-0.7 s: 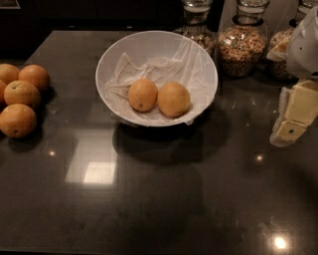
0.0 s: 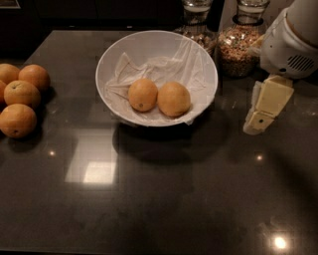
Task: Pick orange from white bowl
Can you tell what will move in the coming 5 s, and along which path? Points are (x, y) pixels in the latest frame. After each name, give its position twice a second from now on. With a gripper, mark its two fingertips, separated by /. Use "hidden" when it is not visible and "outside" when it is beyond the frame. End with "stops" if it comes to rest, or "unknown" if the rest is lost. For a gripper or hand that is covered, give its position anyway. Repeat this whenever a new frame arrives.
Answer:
robot gripper: (250, 131)/(249, 50) (238, 127)/(241, 50) (227, 124)/(233, 50) (199, 118)/(208, 49) (183, 113)/(192, 49) (175, 110)/(183, 50) (172, 109)/(180, 56) (171, 108)/(178, 64) (170, 110)/(176, 70) (169, 113)/(175, 75) (167, 117)/(174, 81)

